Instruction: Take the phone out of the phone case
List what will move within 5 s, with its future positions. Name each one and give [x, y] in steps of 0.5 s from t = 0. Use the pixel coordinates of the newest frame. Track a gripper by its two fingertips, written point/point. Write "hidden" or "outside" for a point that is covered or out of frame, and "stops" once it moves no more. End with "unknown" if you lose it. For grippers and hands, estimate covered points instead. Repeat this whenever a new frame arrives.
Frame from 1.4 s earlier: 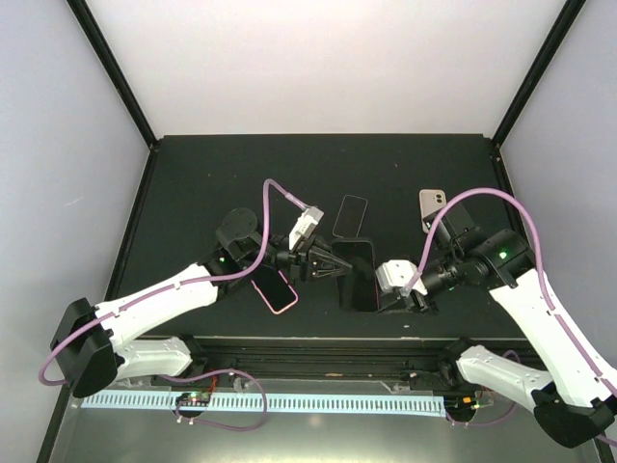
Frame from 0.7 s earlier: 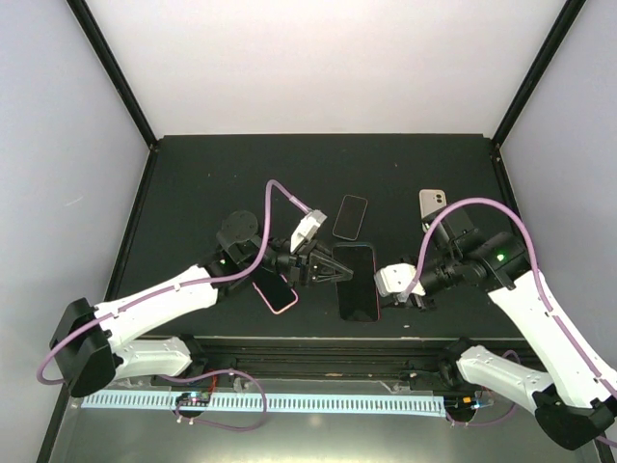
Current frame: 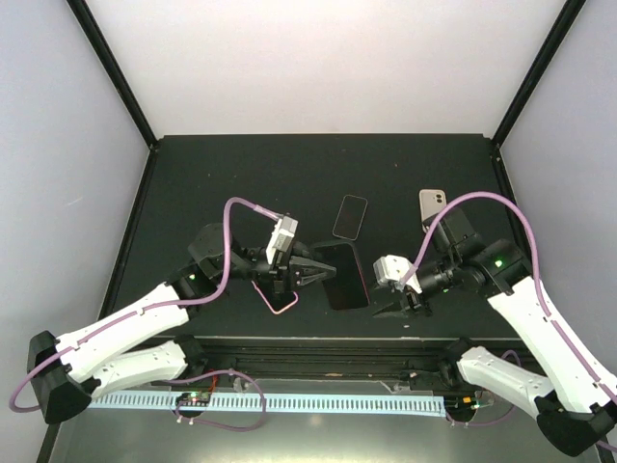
magenta-edged phone: [341, 275] [340, 277] [339, 280] [337, 280] [339, 277] [344, 275] [344, 276] [345, 277] [341, 302] [338, 294] [339, 287]
black phone case: [341, 275] [340, 277] [339, 279] [337, 280] [339, 276] [344, 274] [344, 275] [345, 277] [341, 301] [338, 293] [339, 286]
left gripper: [336, 271]/[333, 272] [335, 273]/[331, 274] [334, 276]/[330, 277] [331, 276]/[328, 277] [334, 273]/[331, 274] [339, 270]/[335, 271] [339, 270]/[336, 271] [341, 271]/[337, 272] [338, 294]/[334, 294] [333, 288]/[329, 288] [335, 281]/[331, 282]
right gripper: [372, 315]/[372, 288] [371, 316]/[368, 287] [370, 316]/[365, 286] [369, 316]/[362, 287] [366, 306]/[365, 288] [369, 305]/[370, 287] [369, 307]/[370, 288] [370, 309]/[370, 288] [372, 299]/[377, 287] [375, 317]/[366, 284] [368, 316]/[362, 283]

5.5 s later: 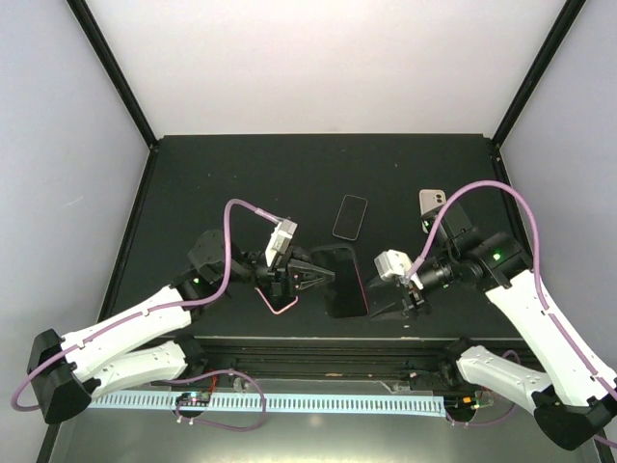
magenta-edged phone: [340, 281] [340, 277] [341, 278] [340, 268] [342, 265] [347, 231] [342, 241] [352, 237] [354, 237] [353, 235] [349, 231]
black phone case: [340, 281] [340, 277] [341, 278] [340, 267] [342, 264] [347, 231] [342, 241] [352, 237] [354, 237] [354, 235] [351, 232]
left gripper: [335, 276]/[332, 277] [335, 272]/[332, 273] [337, 272]/[334, 273] [337, 262]/[334, 263] [339, 257]/[335, 259] [342, 219]/[338, 223] [319, 245]/[311, 263] [355, 250]/[347, 247] [358, 245]/[345, 242] [357, 244]/[343, 242] [353, 242]/[338, 241]
right gripper: [370, 318]/[364, 286] [366, 311]/[363, 281] [367, 310]/[364, 281] [365, 291]/[363, 265] [366, 285]/[363, 256] [358, 257]/[359, 249] [352, 258]/[352, 253] [360, 254]/[361, 247] [364, 253]/[364, 246] [363, 250]/[364, 243] [360, 247]/[361, 240]

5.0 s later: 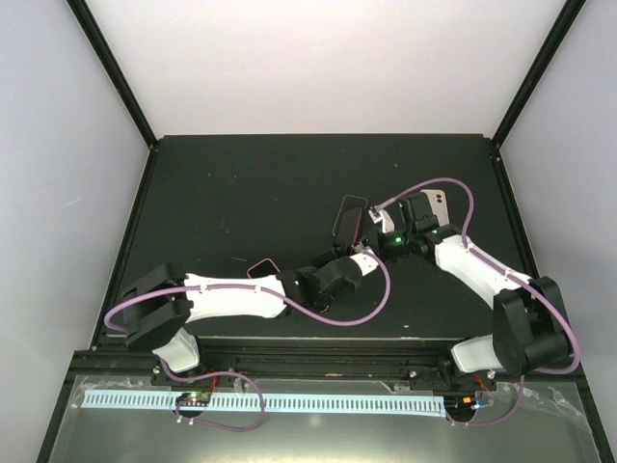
magenta-edged phone: [349, 231] [346, 230] [333, 219] [326, 226] [319, 234] [310, 223] [316, 213] stops
black phone case: [351, 232] [350, 231] [356, 224] [384, 216] [412, 209] [417, 209] [423, 208] [423, 207] [421, 205] [408, 208] [407, 212]
left gripper: [353, 242]/[338, 241] [347, 240]/[335, 238] [328, 228]/[319, 228] [325, 232]/[317, 232] [323, 237]/[315, 236] [313, 227]/[309, 230] [318, 217]/[314, 221] [324, 211]/[317, 215] [319, 227]/[308, 229] [304, 276]/[294, 300] [299, 276]/[289, 302]
right gripper: [360, 247]/[362, 240] [354, 244]/[355, 238] [362, 242]/[362, 235] [389, 238]/[390, 231] [417, 233]/[418, 227] [421, 233]/[422, 228] [425, 233]/[426, 227] [425, 232]/[426, 226] [427, 226]/[426, 220] [418, 216]/[417, 211] [417, 217]/[416, 212]

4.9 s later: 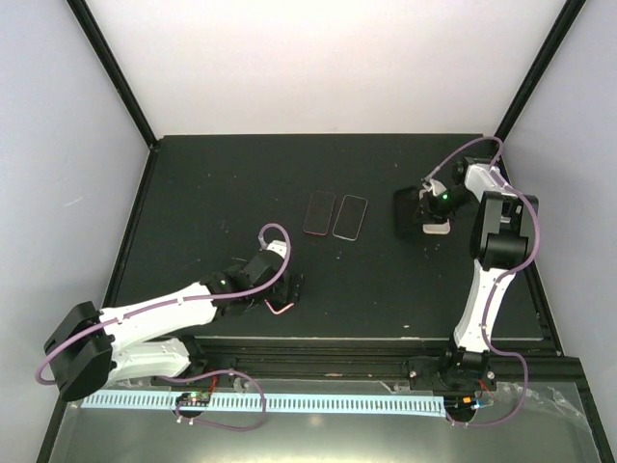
phone in pink case: [273, 287] [273, 287] [273, 287] [273, 287] [273, 287] [272, 287] [280, 279] [309, 234] [306, 229] [303, 228] [299, 227]
left gripper: [302, 277]/[292, 303] [280, 269]/[271, 297] [288, 272]/[253, 293] [298, 271]/[247, 290] [293, 268]/[245, 290] [289, 267]/[245, 288] [294, 262]/[260, 278] [319, 228]/[310, 245] [317, 223]/[304, 243] [313, 222]/[298, 243] [310, 221]/[294, 242]
right gripper: [415, 218]/[415, 213] [424, 213]/[424, 204] [417, 246]/[410, 233] [412, 263]/[400, 248] [411, 264]/[398, 249] [411, 264]/[397, 249] [406, 261]/[396, 246] [374, 246]/[384, 231] [336, 239]/[344, 226] [322, 234]/[326, 225] [317, 236]/[321, 229]

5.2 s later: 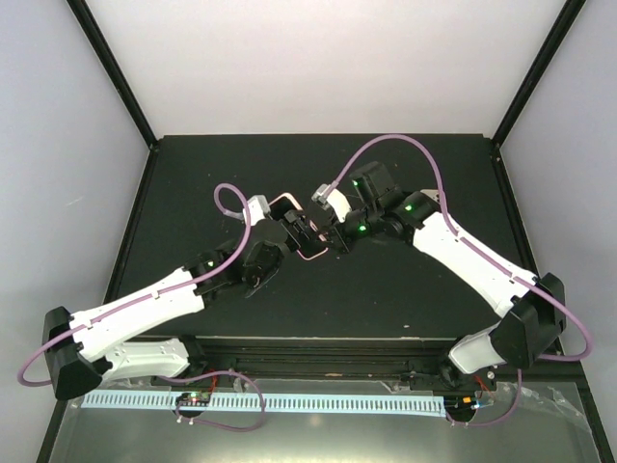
phone in pink case: [298, 227] [325, 234] [348, 245] [347, 256] [346, 256] [346, 255] [344, 256] [337, 261] [324, 269] [331, 262] [333, 263]
left gripper: [308, 221]/[293, 242] [311, 239]/[297, 240] [315, 257]/[303, 238] [333, 259]/[323, 245] [339, 253]/[332, 250] [341, 249]/[336, 250] [340, 249]/[336, 251] [334, 253]/[330, 255] [322, 260]/[318, 262] [328, 254]/[324, 256] [331, 254]/[327, 256]
right gripper: [317, 237]/[320, 231] [341, 249]/[345, 244] [363, 262]/[367, 259] [362, 272]/[366, 270] [362, 272]/[365, 269] [361, 271]/[365, 269] [361, 271]/[366, 261] [364, 281]/[367, 259] [370, 304]/[364, 280] [366, 298]/[361, 276] [361, 296]/[363, 283]

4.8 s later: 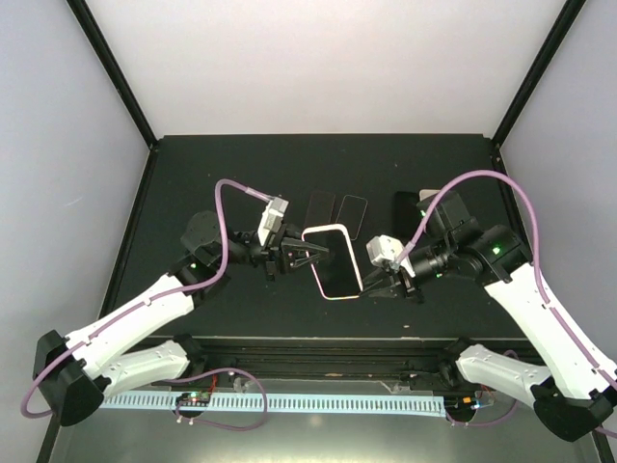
phone in pink case: [333, 261] [335, 265] [334, 267] [333, 267] [332, 266] [329, 256] [328, 245] [340, 230] [354, 239] [362, 243] [361, 256]
left gripper: [330, 253]/[326, 255] [333, 256]/[329, 258] [332, 257]/[328, 258] [331, 256]/[327, 258] [331, 256]/[327, 258] [328, 245]/[325, 247] [328, 232]/[324, 236] [343, 217]/[338, 222] [329, 226]/[325, 237] [353, 251]/[347, 249] [359, 261]/[347, 258]
right gripper: [361, 294]/[362, 282] [361, 299]/[363, 286] [358, 301]/[362, 287] [357, 299]/[360, 286] [355, 296]/[358, 284] [352, 282]/[354, 270] [350, 273]/[352, 263] [356, 258]/[357, 252] [364, 264]/[365, 258] [372, 261]/[373, 255] [376, 266]/[376, 260]

